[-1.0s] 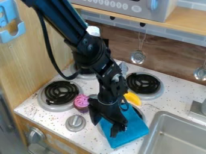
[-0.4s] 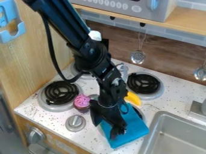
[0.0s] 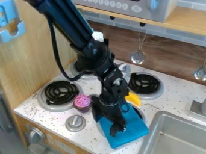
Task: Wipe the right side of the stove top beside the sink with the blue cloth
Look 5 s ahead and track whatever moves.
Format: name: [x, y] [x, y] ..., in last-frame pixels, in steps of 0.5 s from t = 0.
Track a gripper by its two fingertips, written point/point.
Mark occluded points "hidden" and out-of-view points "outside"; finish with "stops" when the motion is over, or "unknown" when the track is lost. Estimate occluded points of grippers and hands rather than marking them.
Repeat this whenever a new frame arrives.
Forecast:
blue cloth: [122, 125] [123, 124] [130, 122] [143, 119] [150, 111] [159, 104] [170, 104] [163, 109] [156, 113] [157, 119] [153, 132]
yellow toy banana: [129, 97] [129, 97] [127, 97] [123, 96] [121, 95] [130, 96] [147, 107] [136, 106] [123, 101] stops
black robot gripper: [97, 122]/[112, 136] [102, 120]/[116, 135] [112, 119]/[125, 132] [126, 114]/[140, 127] [136, 104]/[151, 117] [148, 98]/[163, 108] [158, 96]/[173, 107] [144, 105]/[158, 117] [129, 107]/[145, 119] [125, 113]/[141, 125] [116, 122]/[132, 135]

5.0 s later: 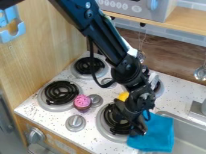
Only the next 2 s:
blue cloth: [153, 132] [139, 138] [132, 141] [134, 139] [136, 138]
black robot gripper: [116, 122]/[132, 135] [102, 129]/[116, 145] [94, 133]/[108, 150] [100, 118]/[117, 132] [103, 109]/[122, 122]

